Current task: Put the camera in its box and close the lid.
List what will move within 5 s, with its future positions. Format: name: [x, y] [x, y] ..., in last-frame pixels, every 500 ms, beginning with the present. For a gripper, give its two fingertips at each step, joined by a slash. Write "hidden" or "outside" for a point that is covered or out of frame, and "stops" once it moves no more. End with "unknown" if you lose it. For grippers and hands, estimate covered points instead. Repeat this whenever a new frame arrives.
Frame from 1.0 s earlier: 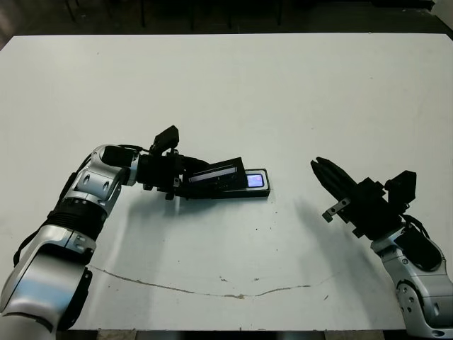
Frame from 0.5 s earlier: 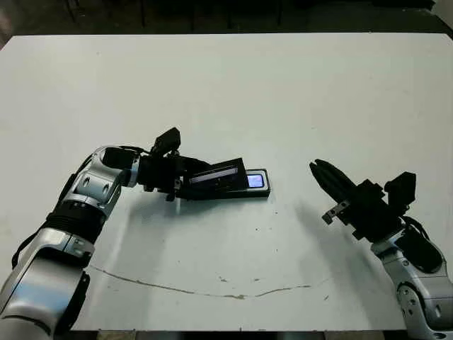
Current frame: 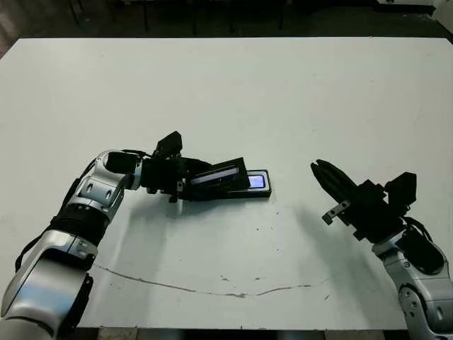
black box lid: [217, 178] [223, 179] [235, 182] [244, 184] [245, 185] [241, 184] stops
left gripper: [217, 169]/[222, 195] [223, 169]/[228, 197] [234, 170]/[239, 200] [242, 172]/[247, 202] [246, 170]/[250, 202] [248, 164]/[250, 203] [251, 158]/[250, 203] [183, 167]/[187, 215] [122, 160]/[139, 209] [176, 111]/[199, 138] [192, 102]/[213, 117]

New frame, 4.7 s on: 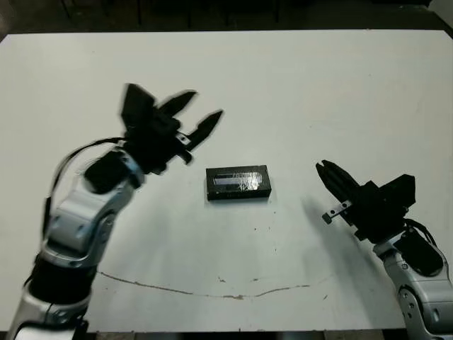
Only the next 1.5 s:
left gripper: [197, 91]/[224, 110] [188, 109]/[207, 122] [179, 127]/[190, 134] [169, 145]/[173, 147]

